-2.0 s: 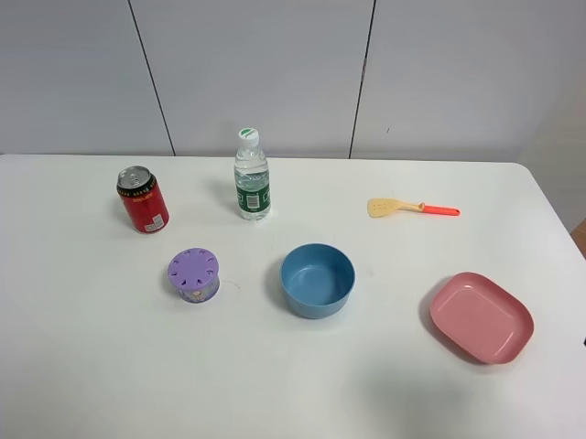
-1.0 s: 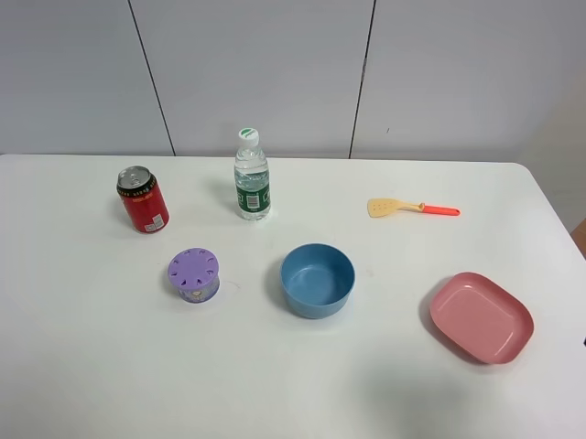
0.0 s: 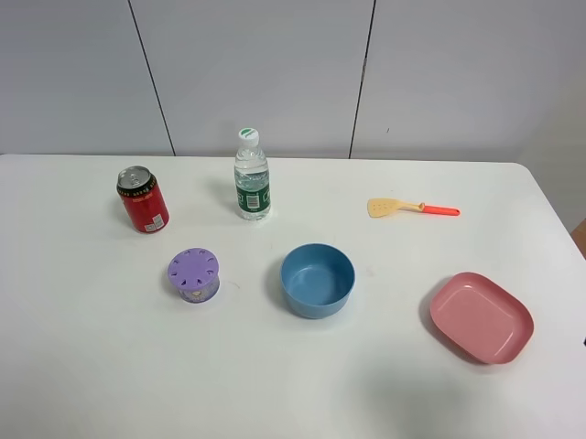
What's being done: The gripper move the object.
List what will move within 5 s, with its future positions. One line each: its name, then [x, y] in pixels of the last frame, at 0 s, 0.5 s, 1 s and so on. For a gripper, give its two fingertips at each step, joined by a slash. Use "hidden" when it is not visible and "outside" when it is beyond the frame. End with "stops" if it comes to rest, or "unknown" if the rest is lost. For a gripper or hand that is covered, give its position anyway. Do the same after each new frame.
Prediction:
black robot gripper: outside outside outside outside [504, 145]/[550, 149] [488, 131]/[537, 134] [488, 144]/[536, 143] [467, 182]/[502, 177] [428, 205]/[455, 199] [414, 209]/[439, 201] [412, 221]/[437, 212]

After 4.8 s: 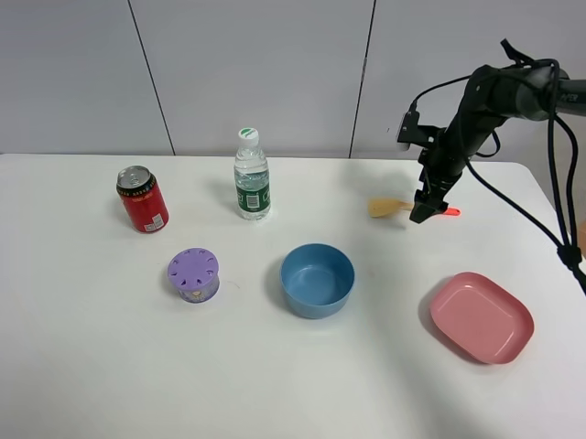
yellow spatula with orange handle: [412, 209] [412, 209] [412, 209] [412, 209] [411, 209] [415, 189] [409, 143] [361, 153] [359, 202] [357, 252] [357, 281]
black robot gripper: [415, 220]/[439, 211] [407, 221]/[431, 213] [405, 219]/[428, 211] [403, 217]/[424, 209] [405, 210]/[418, 213] [409, 190]/[422, 191] [402, 143]/[414, 141] [351, 153]/[366, 150] [340, 200]/[357, 201] [329, 246]/[349, 251] [322, 274]/[345, 281]

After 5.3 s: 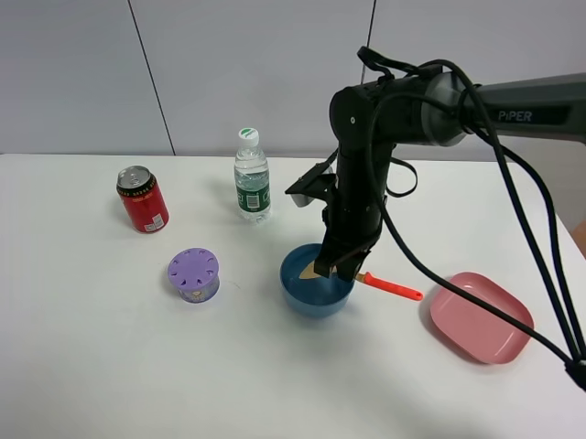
yellow spatula with orange handle: [359, 280] [352, 285] [346, 287] stops
black robot gripper: [321, 273]/[346, 279] [312, 277]/[340, 283] [307, 270]/[331, 285] [307, 257]/[352, 221] [376, 200]/[436, 175] [480, 138]/[555, 126] outside outside outside outside outside

